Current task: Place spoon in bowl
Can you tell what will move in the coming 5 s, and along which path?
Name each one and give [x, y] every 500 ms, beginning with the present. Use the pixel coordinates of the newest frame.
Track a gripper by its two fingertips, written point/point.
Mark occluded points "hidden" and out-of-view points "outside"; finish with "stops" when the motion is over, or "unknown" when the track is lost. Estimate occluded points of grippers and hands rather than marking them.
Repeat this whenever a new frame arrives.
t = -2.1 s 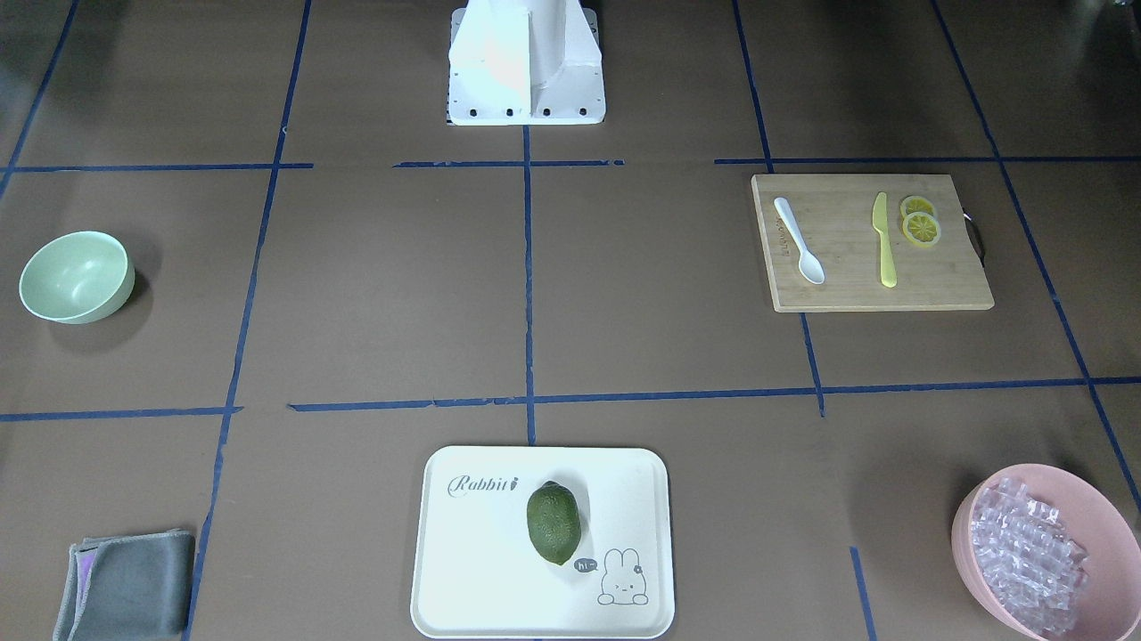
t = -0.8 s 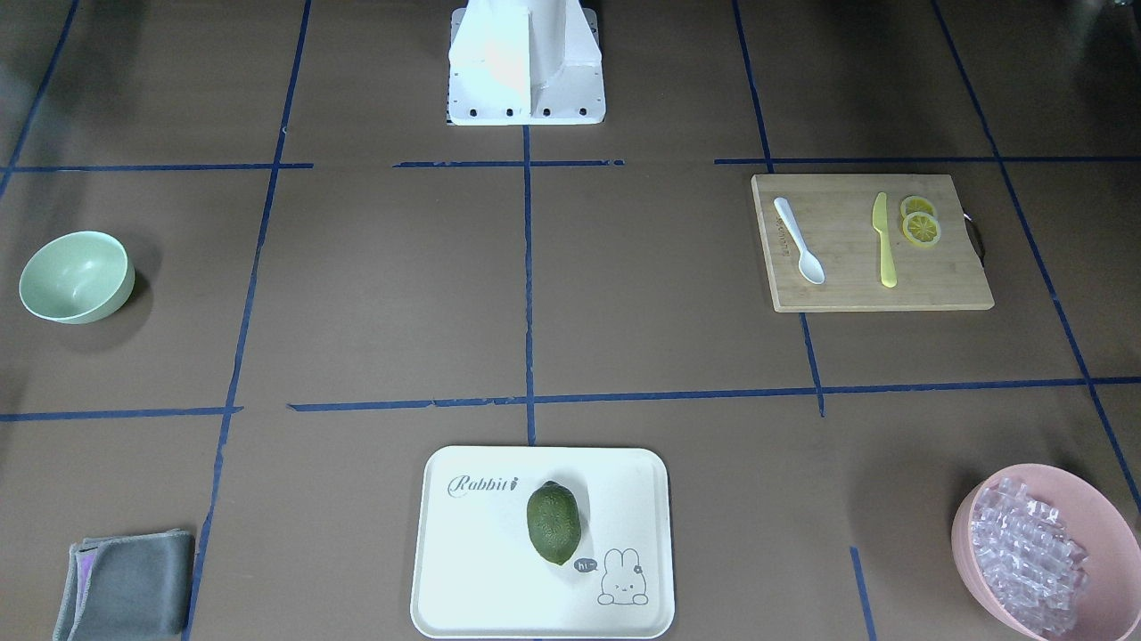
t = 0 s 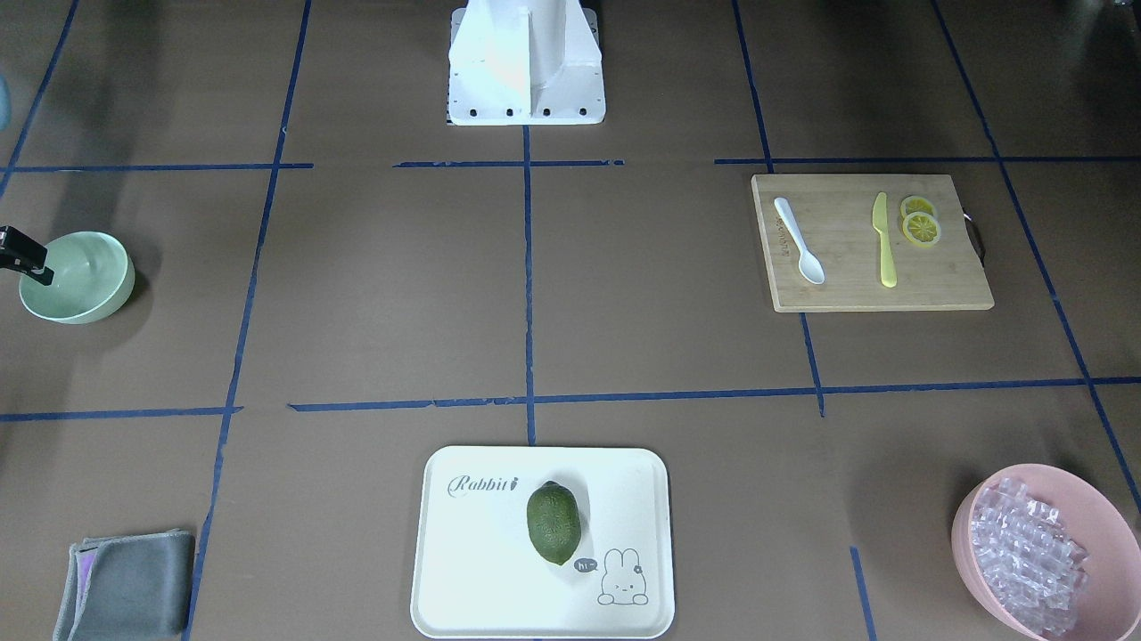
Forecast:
mint green bowl: [77, 278] [77, 278] [100, 276] [226, 280] [377, 275] [498, 269] [526, 279] [538, 283] stops
robot's left gripper: outside outside outside outside outside outside outside outside outside outside/[1123, 226] [1121, 256]/[1051, 239]
robot's right gripper: [52, 278]/outside [44, 282]/[27, 284] [49, 277]/[46, 278] [166, 279]/[163, 279] [365, 259]/[362, 258] [464, 259]/[461, 258] [497, 272]/[494, 272] [505, 271]/[492, 268] [461, 289]/[403, 279] [232, 322]/[151, 320] outside

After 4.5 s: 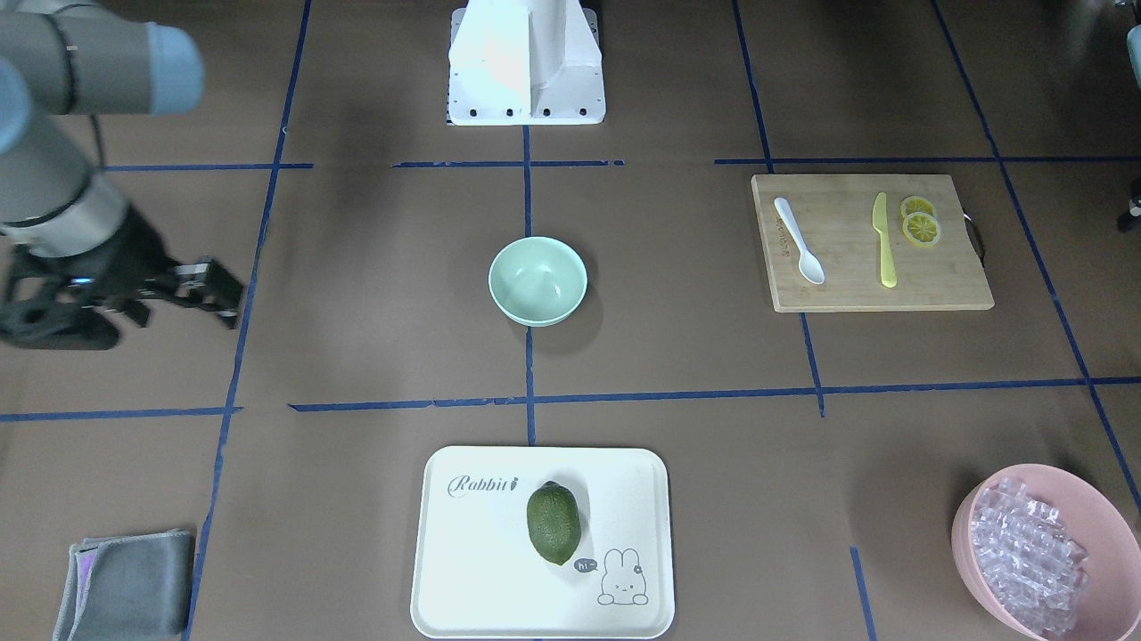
white plastic spoon: [801, 244] [801, 244] [801, 244] [801, 244] [801, 244] [801, 244] [794, 240] [791, 239] [790, 239] [754, 239] [693, 239]
robot's left gripper: outside/[1124, 225] [1123, 256]/[1053, 239] [1003, 246]/[938, 242] [895, 236]/[836, 245] [834, 242]/[780, 251] [814, 248]/[779, 253] [803, 243]/[780, 246] [794, 243]/[786, 244] [795, 244]/[787, 245] [786, 244]/[778, 244] [705, 248]/[696, 247]
robot's right gripper: [237, 321]/[157, 320] outside outside outside outside outside stops

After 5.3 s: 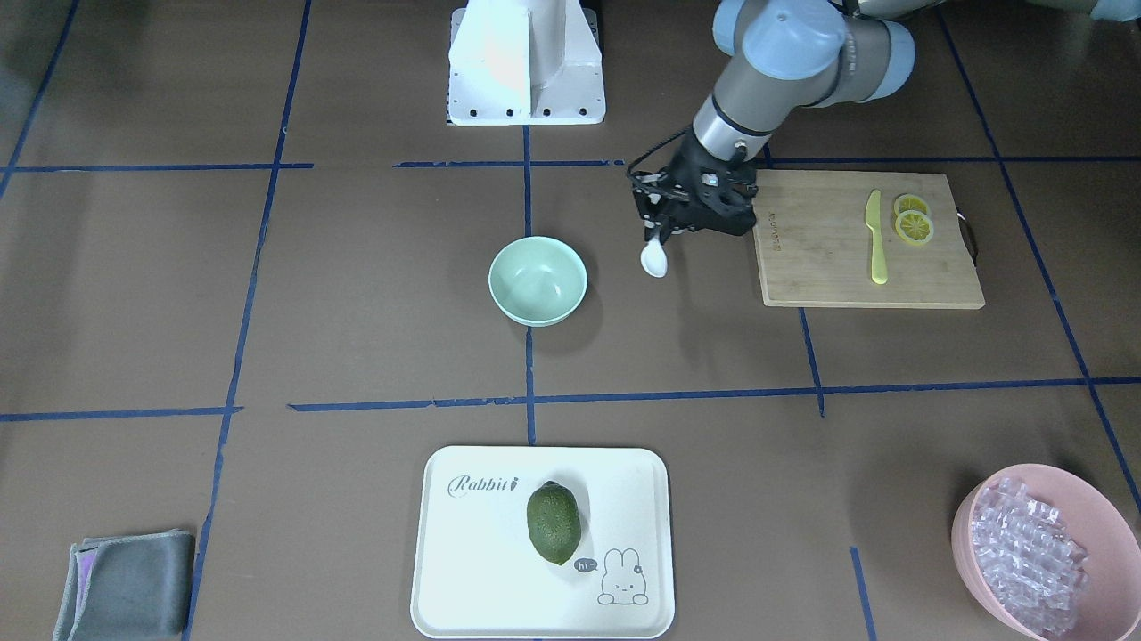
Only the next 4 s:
white plastic spoon: [653, 239] [557, 251] [545, 256] [543, 260] stops
robot's left gripper: [635, 241]/[626, 239] [558, 256]/[548, 253] [542, 280]/[532, 277] [560, 286]/[519, 276] [602, 281]/[539, 262] [786, 296]/[715, 275] [1051, 295]/[973, 274] outside/[1136, 218] outside

